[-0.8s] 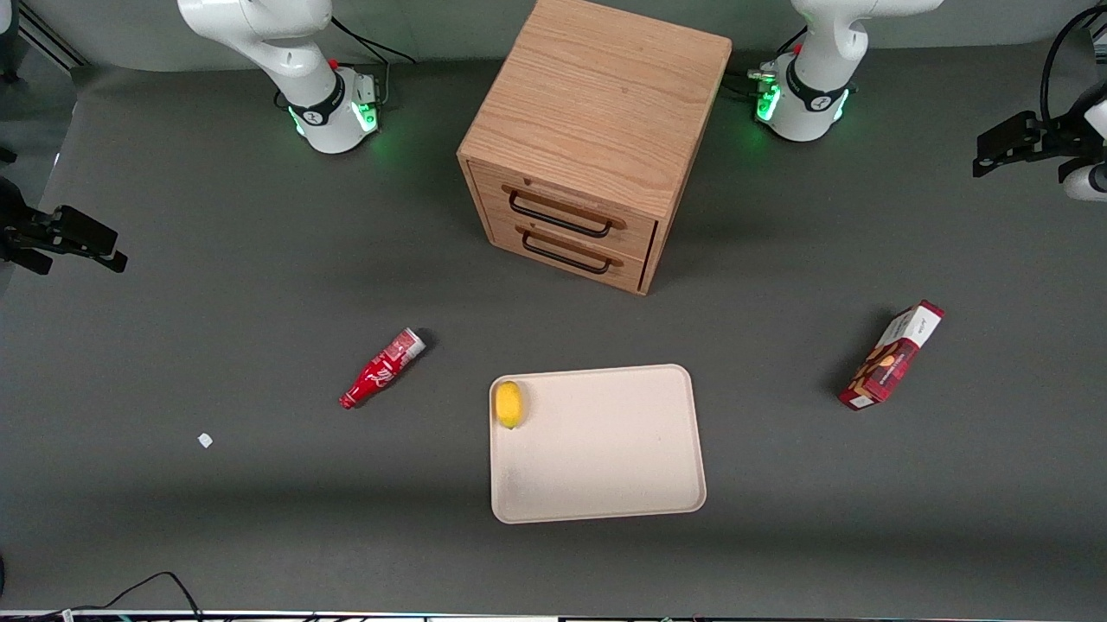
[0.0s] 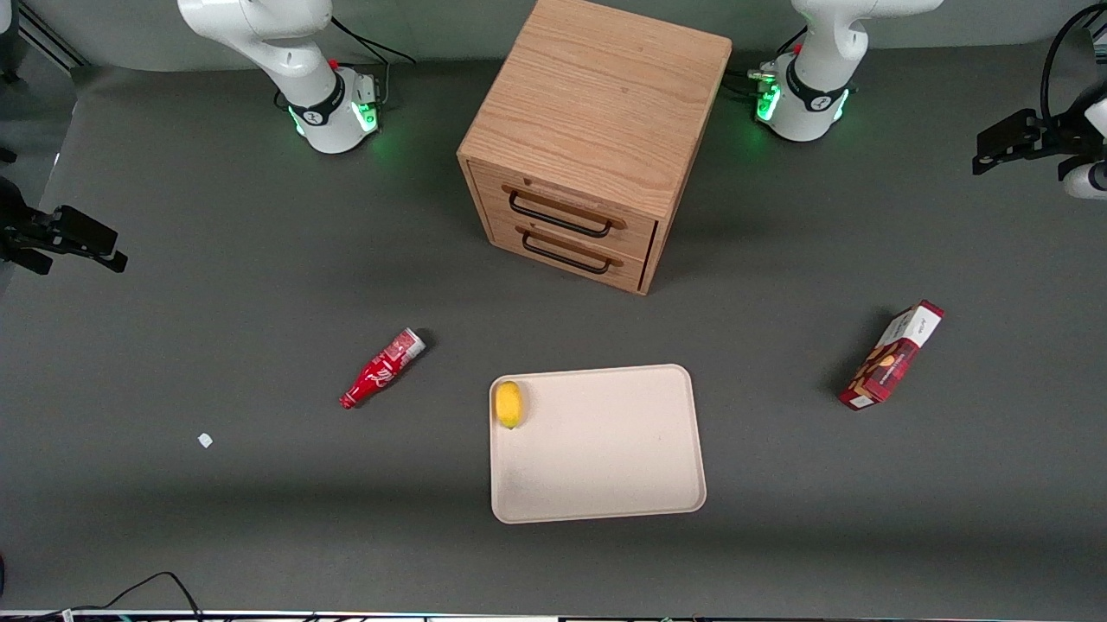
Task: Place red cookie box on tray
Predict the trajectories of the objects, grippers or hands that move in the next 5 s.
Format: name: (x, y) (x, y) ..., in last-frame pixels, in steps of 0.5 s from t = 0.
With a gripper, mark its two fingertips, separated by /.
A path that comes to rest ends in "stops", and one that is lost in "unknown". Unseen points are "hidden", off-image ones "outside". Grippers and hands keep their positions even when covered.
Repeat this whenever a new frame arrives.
red cookie box: (893, 354) (893, 354) (893, 354) (893, 354) (893, 354) (893, 354) (891, 355) (919, 339) (970, 311) (886, 300) (787, 340)
gripper: (976, 168)/(1056, 174) (1003, 172)/(1086, 181) (1011, 232)/(1078, 262) (937, 292)/(984, 325) (896, 327)/(939, 356) (878, 336)/(920, 363) (886, 347)/(897, 354) (902, 344)/(911, 350) (964, 304)/(975, 310) (881, 282)/(895, 285) (775, 330)/(788, 331)

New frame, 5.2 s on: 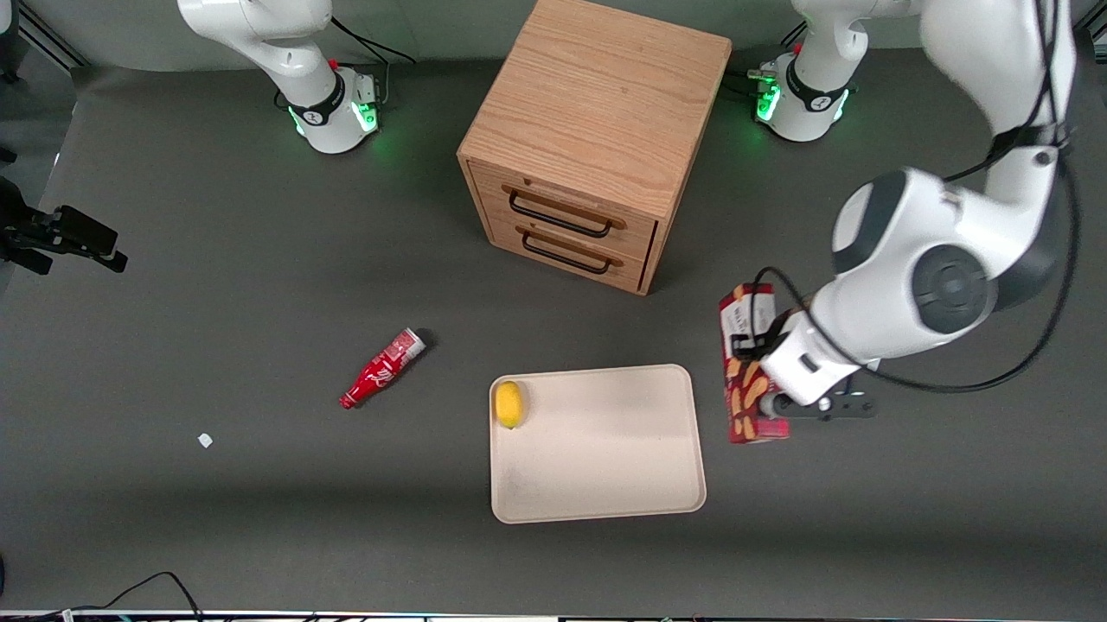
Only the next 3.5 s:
red cookie box: (754, 365) (710, 411) (699, 423) (692, 430) stops
gripper: (744, 357)/(756, 357) (699, 404)/(710, 403) (686, 424)/(697, 423) (682, 424)/(694, 423) (663, 423)/(710, 419) (691, 398)/(746, 389) (822, 316)/(890, 310) (968, 211)/(1044, 215)

